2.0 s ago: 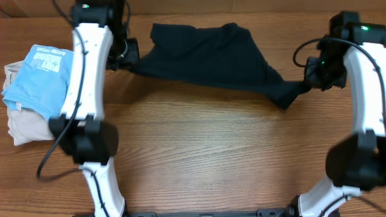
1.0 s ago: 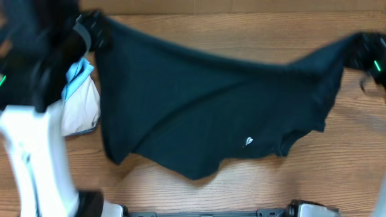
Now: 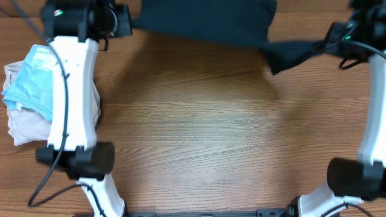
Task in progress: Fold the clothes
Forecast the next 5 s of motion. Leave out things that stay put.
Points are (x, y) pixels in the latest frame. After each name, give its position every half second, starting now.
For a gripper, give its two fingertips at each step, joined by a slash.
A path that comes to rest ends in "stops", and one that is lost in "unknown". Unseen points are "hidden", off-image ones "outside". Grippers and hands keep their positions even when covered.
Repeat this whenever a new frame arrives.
black t-shirt: (214, 23) (216, 63) (218, 72) (216, 81) (215, 75) (214, 73) (214, 78) (212, 85) stops
robot's left gripper: (118, 24)/(118, 24) (138, 93)/(138, 93) (135, 110)/(135, 110) (130, 114)/(130, 114) (131, 92)/(132, 92) (129, 79)/(129, 79) (124, 104)/(124, 104) (118, 112)/(118, 112) (118, 110)/(118, 110) stops
robot's right gripper: (332, 46)/(332, 46) (306, 104)/(307, 104) (321, 117)/(321, 117) (311, 131)/(311, 131) (295, 108)/(295, 108) (284, 98)/(284, 98) (289, 126)/(290, 126) (285, 120)/(299, 124) (277, 98)/(285, 100) (268, 88)/(276, 90) (272, 90)/(273, 90)

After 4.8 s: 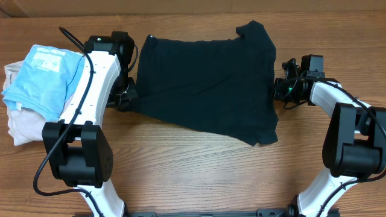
black t-shirt: (211, 85) (211, 80) (211, 75) (211, 74) (211, 74) (211, 74) (211, 74) (211, 74) (215, 83) (217, 86) (217, 86)
robot's right gripper: (269, 92)/(269, 92) (292, 61)/(296, 62) (281, 89)/(292, 91) (256, 106)/(266, 107) (255, 113)/(256, 113) (270, 120)/(277, 121) (258, 111)/(266, 112) (256, 111)/(256, 111) (283, 143)/(283, 143) (279, 129)/(287, 131) (267, 124)/(275, 126)

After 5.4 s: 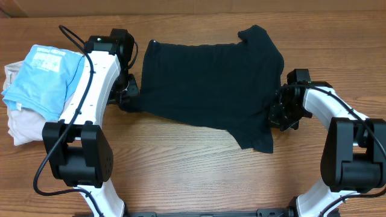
black t-shirt: (217, 86) (217, 74) (218, 71) (219, 68) (220, 66) (220, 69) (220, 72) (220, 78) (222, 83) (222, 78) (222, 75)
robot's left gripper: (119, 104)/(119, 104) (115, 83)/(115, 83) (100, 47)/(100, 46) (74, 35)/(74, 35) outside (107, 6)/(107, 6) (139, 82)/(139, 82) (137, 118)/(137, 118) (131, 117)/(131, 117) (138, 82)/(138, 82) (141, 75)/(142, 75)
robot's right gripper: (268, 126)/(268, 126) (303, 102)/(303, 102) (344, 71)/(344, 71) (381, 46)/(381, 46) (337, 5)/(337, 5) (346, 24)/(346, 24) (301, 102)/(301, 102) (300, 123)/(301, 123) (307, 128)/(307, 128) (295, 109)/(295, 109) (290, 98)/(290, 98)

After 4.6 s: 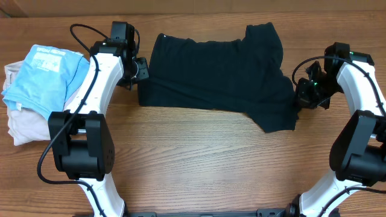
black t-shirt: (222, 76) (222, 74) (222, 73) (221, 72) (221, 71) (221, 71) (221, 72) (220, 79) (216, 91) (211, 98) (208, 100)
robot's left gripper: (139, 79)/(139, 79) (142, 75)/(142, 75) (142, 72)/(142, 72) (140, 74)/(140, 74) (134, 78)/(142, 74) (136, 88)/(147, 84) (142, 91)/(151, 88) (145, 94)/(145, 94) (138, 118)/(138, 118) (134, 124)/(134, 124) (123, 110)/(145, 104)
robot's right gripper: (294, 105)/(294, 105) (287, 95)/(287, 95) (288, 79)/(288, 79) (291, 77)/(292, 78) (289, 89)/(292, 90) (286, 100)/(296, 105) (292, 108)/(293, 109) (295, 111)/(295, 111) (303, 127)/(303, 127) (307, 122)/(312, 125) (302, 81)/(312, 85)

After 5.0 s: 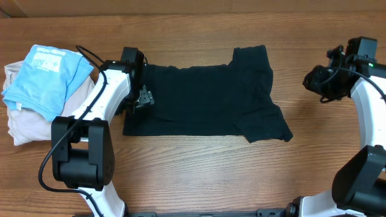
black t-shirt: (208, 100) (208, 100) (208, 100) (208, 100) (207, 98) (206, 98) (206, 98) (206, 98) (207, 102) (209, 108) (210, 114)
robot's left gripper: (123, 110)/(145, 104) (126, 69)/(148, 62) (131, 67)/(149, 61) (144, 69)/(145, 69) (139, 58)/(139, 58) (139, 60)/(140, 60) (139, 61)/(140, 61) (139, 62)/(139, 62) (134, 64)/(134, 64) (130, 80)/(130, 80) (133, 104)/(134, 103)
robot's right gripper: (302, 81)/(312, 85) (279, 67)/(292, 70) (277, 70)/(290, 73) (279, 68)/(290, 69) (269, 59)/(283, 61) (260, 62)/(273, 63) (257, 67)/(257, 67) (262, 68)/(262, 68) (274, 66)/(274, 66) (275, 91)/(276, 91) (275, 108)/(277, 108)

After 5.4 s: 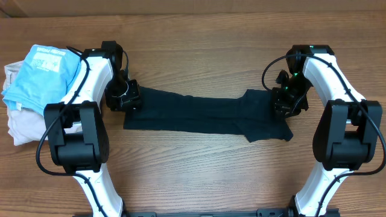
black t-shirt: (210, 114) (210, 114) (210, 114) (207, 113) (205, 113) (202, 112) (202, 112) (202, 111) (202, 111) stops
robot's left gripper: (126, 111)/(141, 106) (125, 108)/(141, 102) (125, 112)/(144, 106) (137, 112)/(138, 112) (116, 83)/(116, 83) (155, 91)/(155, 91) (171, 98)/(171, 98) (179, 99)/(190, 101) (149, 85)/(160, 84) (142, 86)/(153, 85) (142, 88)/(153, 87)
robot's right gripper: (274, 117)/(281, 118) (275, 114)/(280, 115) (278, 108)/(284, 109) (278, 108)/(284, 109) (278, 107)/(284, 108) (278, 107)/(284, 108) (278, 107)/(284, 108) (274, 107)/(284, 108) (253, 102)/(265, 104) (236, 114)/(248, 116) (241, 115)/(241, 115)

